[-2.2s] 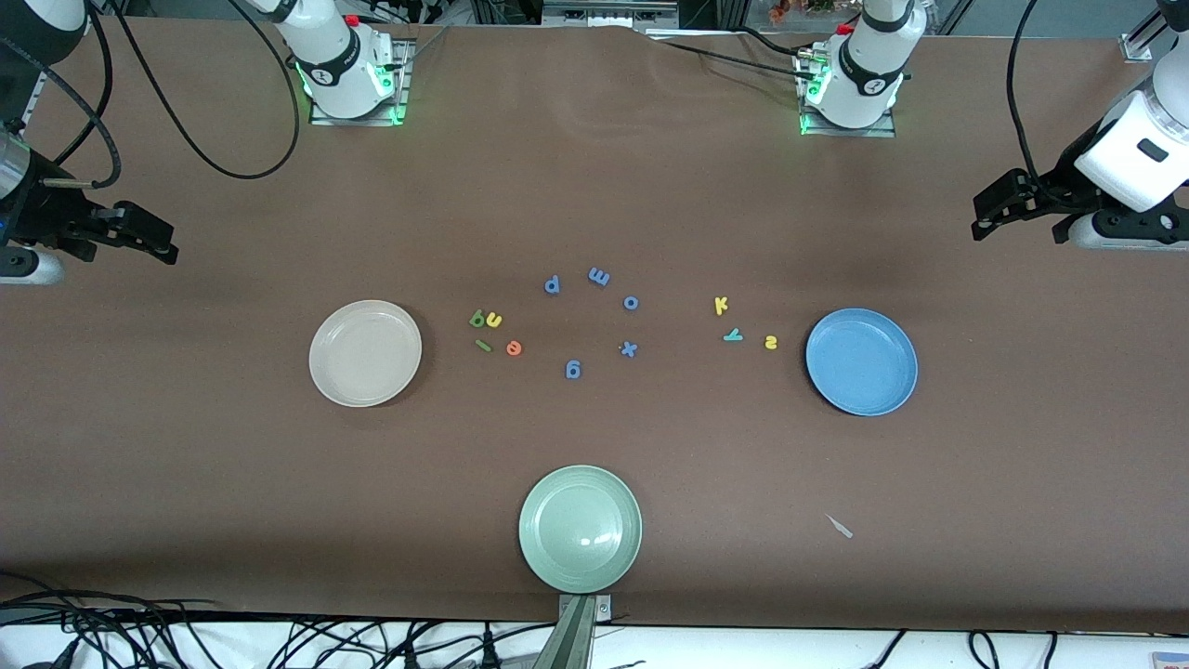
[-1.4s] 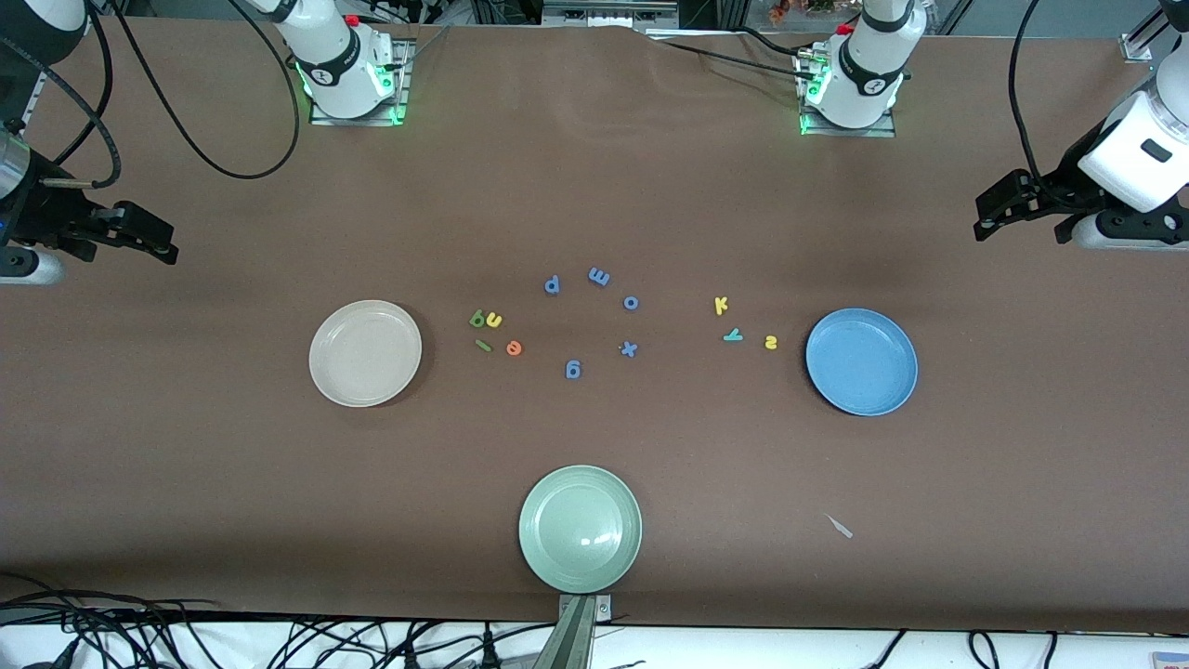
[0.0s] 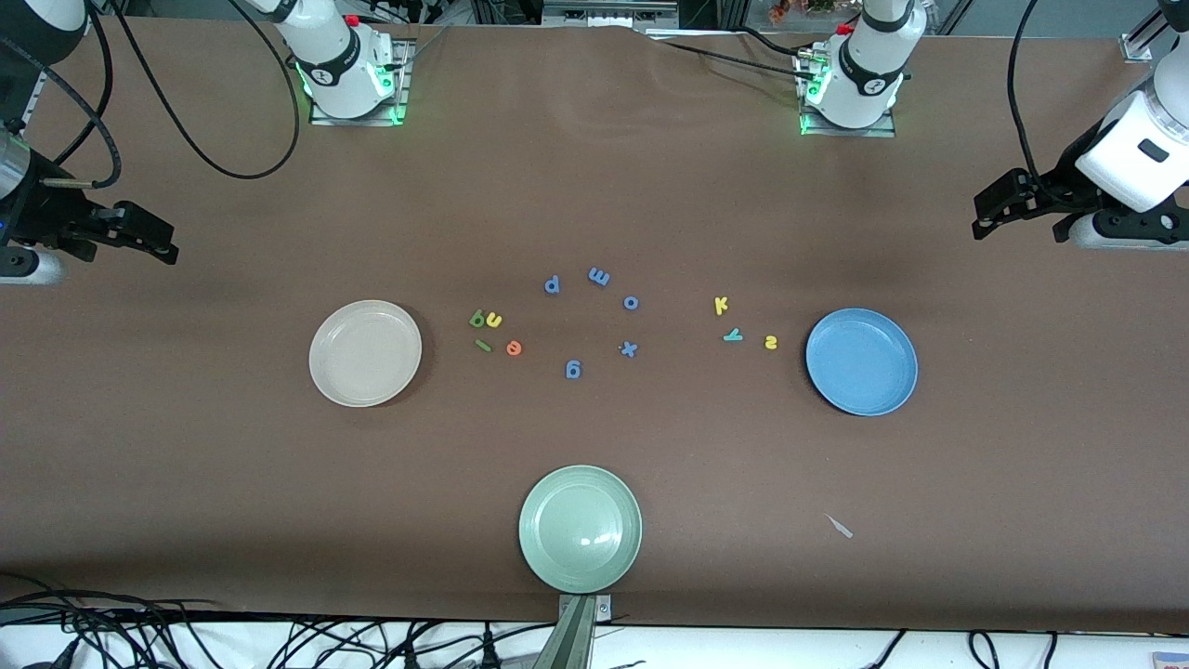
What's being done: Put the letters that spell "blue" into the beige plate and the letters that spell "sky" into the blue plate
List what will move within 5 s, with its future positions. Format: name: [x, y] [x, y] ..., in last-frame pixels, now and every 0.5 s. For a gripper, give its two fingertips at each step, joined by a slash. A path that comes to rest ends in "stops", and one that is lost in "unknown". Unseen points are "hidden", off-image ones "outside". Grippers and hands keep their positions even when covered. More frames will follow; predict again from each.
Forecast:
robot's left gripper: [977, 232]/[1051, 235] [977, 232]/[1051, 235] [976, 232]/[1050, 235] [954, 233]/[1027, 238] [859, 274]/[921, 285] [780, 329]/[834, 336] [750, 346]/[798, 352] [756, 341]/[785, 344] [759, 340]/[776, 342] [762, 342]/[774, 344] [809, 347]/[821, 349]
robot's right gripper: [98, 255]/[172, 258] [98, 255]/[172, 258] [98, 255]/[172, 258] [97, 255]/[172, 258] [112, 241]/[185, 243] [138, 248]/[209, 248] [174, 271]/[242, 269] [236, 312]/[300, 306] [324, 319]/[381, 317] [385, 326]/[437, 331] [426, 340]/[473, 350]

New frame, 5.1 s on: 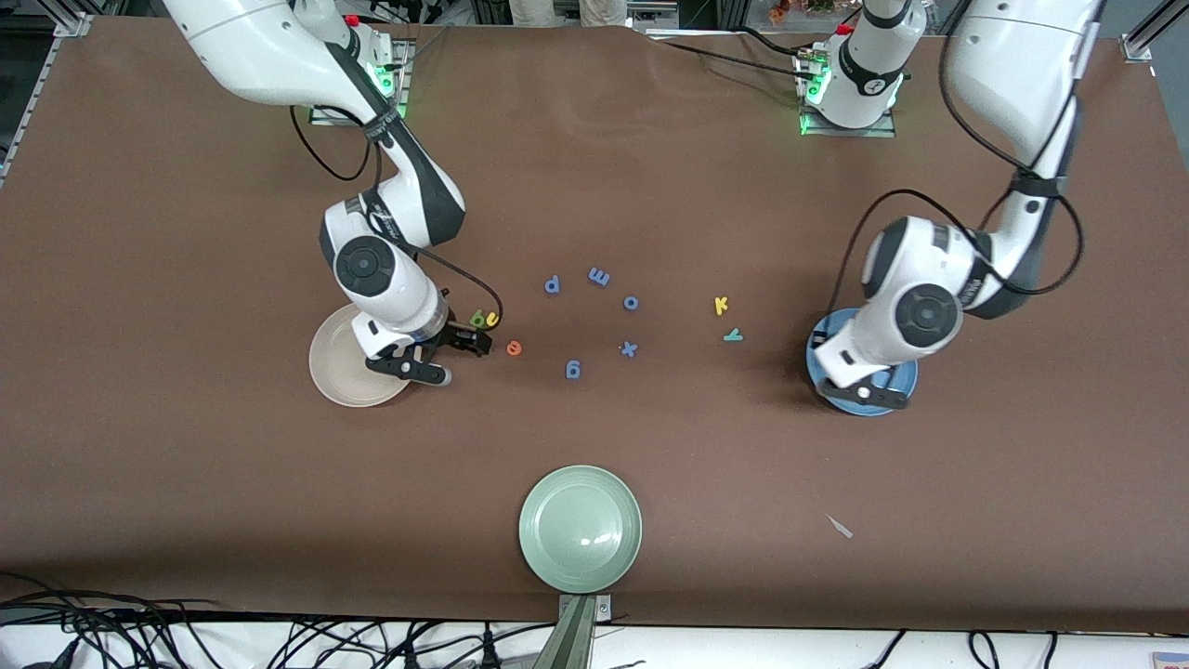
robot's left gripper: [833, 352]/[845, 355] [821, 350]/[854, 358] [739, 335]/[789, 338] [709, 337]/[756, 338] [716, 341]/[752, 341] [722, 343]/[739, 344] [732, 345]/[739, 345] [741, 323]/[767, 324] [734, 294]/[782, 297] [735, 289]/[775, 292] [742, 289]/[763, 291]
robot's right gripper: [431, 342]/[478, 352] [441, 336]/[486, 348] [445, 317]/[488, 331] [447, 314]/[489, 328] [447, 314]/[489, 328] [451, 316]/[487, 328] [457, 318]/[484, 327] [465, 320]/[482, 325] [464, 322]/[477, 327] [401, 331]/[416, 333] [350, 339]/[366, 340]

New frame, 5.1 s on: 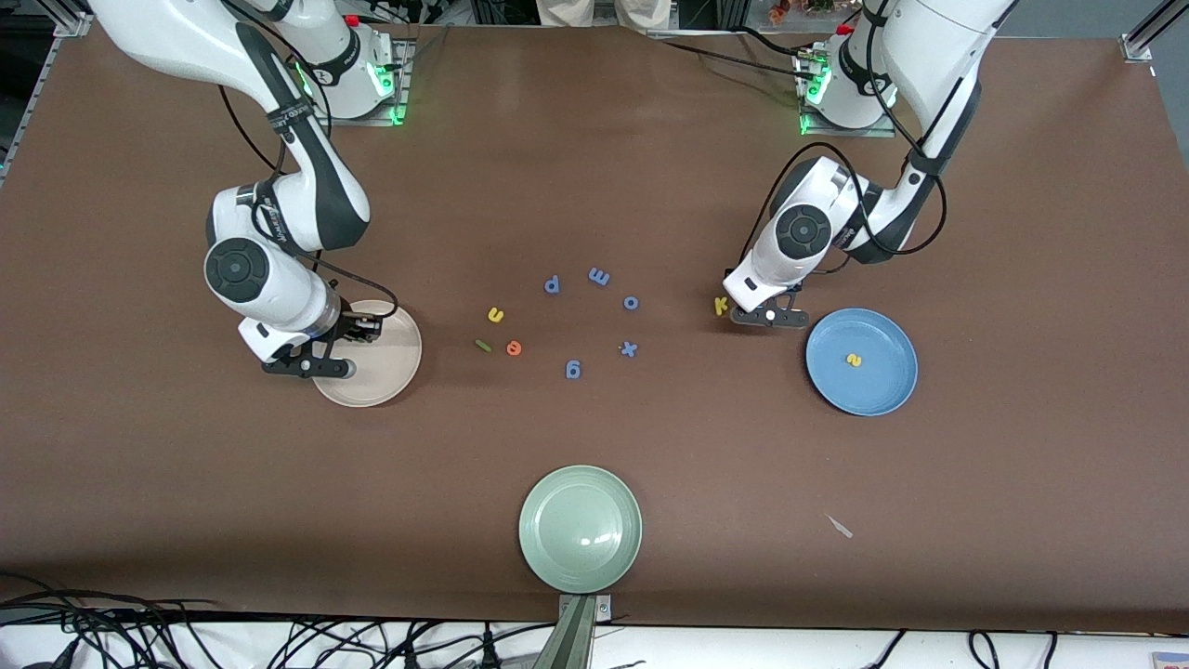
yellow letter k: [721, 305] [721, 305] [721, 305] [721, 305] [721, 305] hidden hidden hidden hidden hidden [858, 336]
robot's left gripper: [746, 290]/[759, 291] [749, 291]/[761, 292] [789, 305]/[802, 307] [841, 326]/[859, 331] [778, 307]/[827, 319] [700, 294]/[748, 299] [704, 304]/[749, 308] [707, 305]/[737, 307] [717, 305]/[729, 306] [766, 315]/[779, 317] [851, 338]/[868, 344]
robot's right gripper: [351, 337]/[369, 338] [354, 331]/[388, 336] [424, 341]/[457, 349] [459, 349]/[491, 360] [468, 344]/[499, 355] [469, 342]/[497, 352] [472, 344]/[493, 351] [473, 346]/[490, 352] [415, 339]/[433, 344] [377, 328]/[406, 333] [407, 318]/[437, 327]

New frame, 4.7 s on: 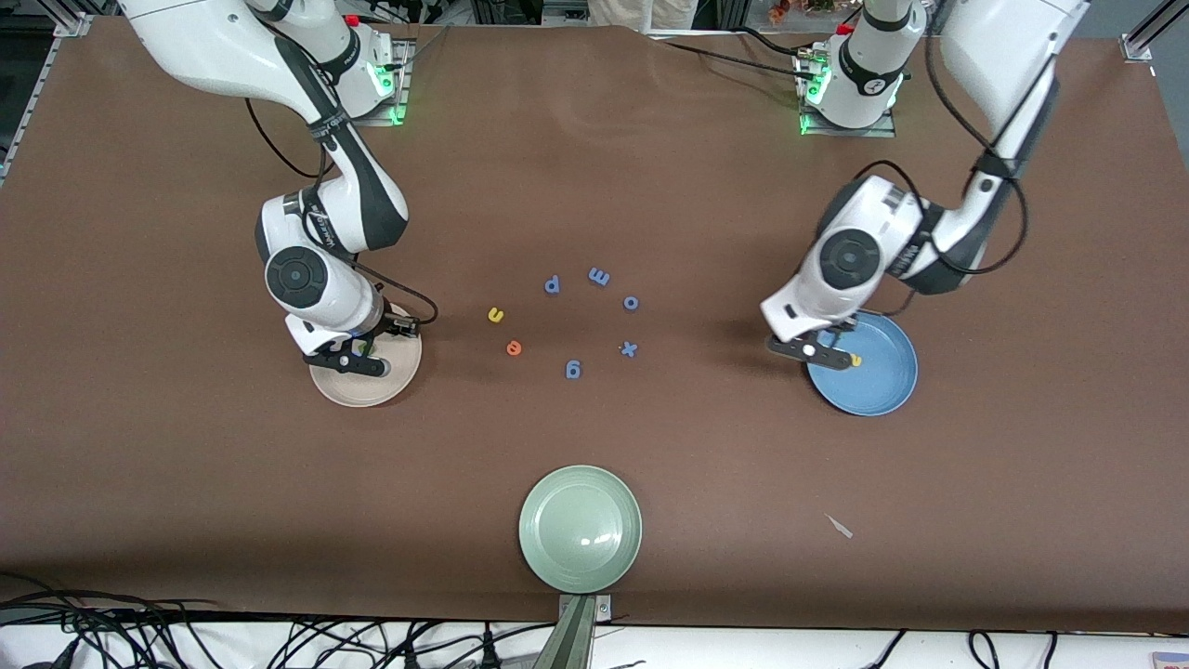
yellow letter u: [496, 316] [496, 316] [496, 316] [496, 316] [491, 317] [410, 335] [384, 346] hidden hidden [388, 349] [388, 349]
robot's left gripper: [799, 323]/[812, 326] [865, 340]/[894, 352] [865, 339]/[921, 360] [945, 329]/[1020, 346] [981, 283]/[1060, 292] [969, 274]/[1047, 282] stops
robot's right gripper: [377, 327]/[408, 333] [435, 311]/[464, 322] [480, 309]/[508, 320] [482, 310]/[507, 320] [484, 318]/[497, 323] [394, 332]/[409, 334] [363, 338]/[390, 341] [407, 350]/[438, 357] [472, 357]/[502, 367] [501, 346]/[529, 358] [500, 346]/[527, 357]

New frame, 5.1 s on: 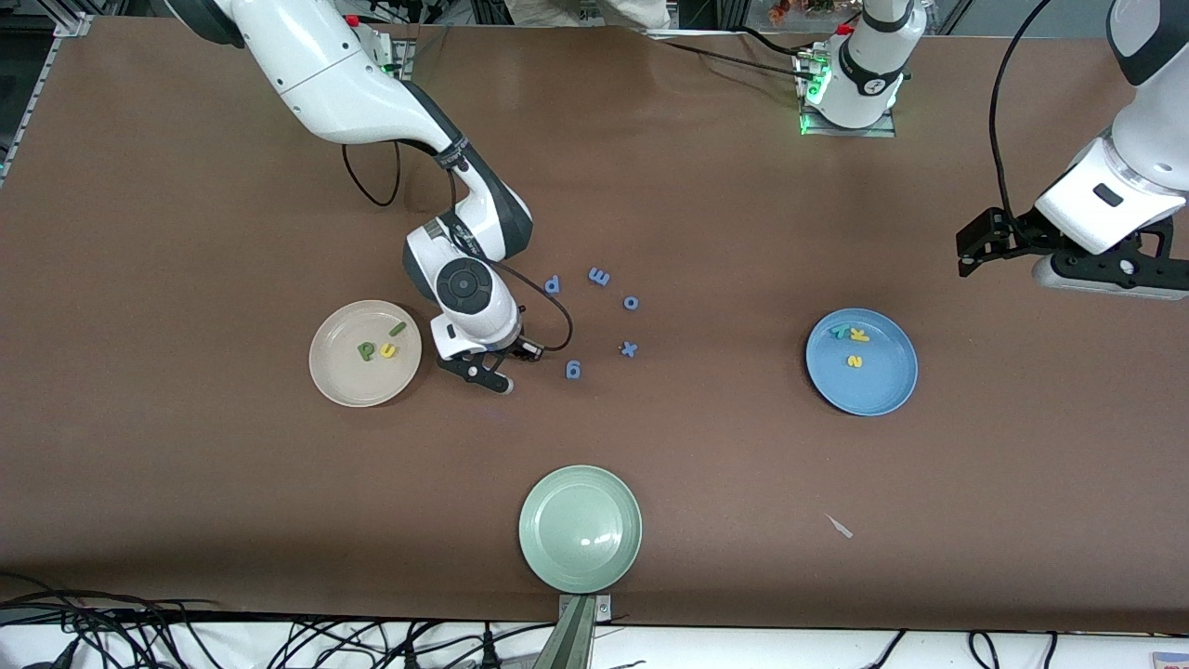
robot's left gripper: [963, 269]/[1040, 278] [941, 262]/[1018, 273] [948, 250]/[1024, 260] [935, 238]/[1010, 250] [929, 207]/[1005, 221] [950, 245]/[1023, 254] [949, 256]/[1022, 265] [947, 281]/[1019, 289] [956, 285]/[1030, 294] [952, 250]/[1027, 258] [951, 241]/[1026, 249]
robot's right gripper: [504, 347]/[524, 356] [483, 355]/[497, 360] [372, 343]/[388, 345] [318, 330]/[355, 332] [291, 335]/[346, 338] [214, 276]/[278, 281] [149, 245]/[215, 247] [139, 245]/[206, 247] [131, 248]/[199, 251] [113, 246]/[183, 250] [118, 247]/[188, 251]

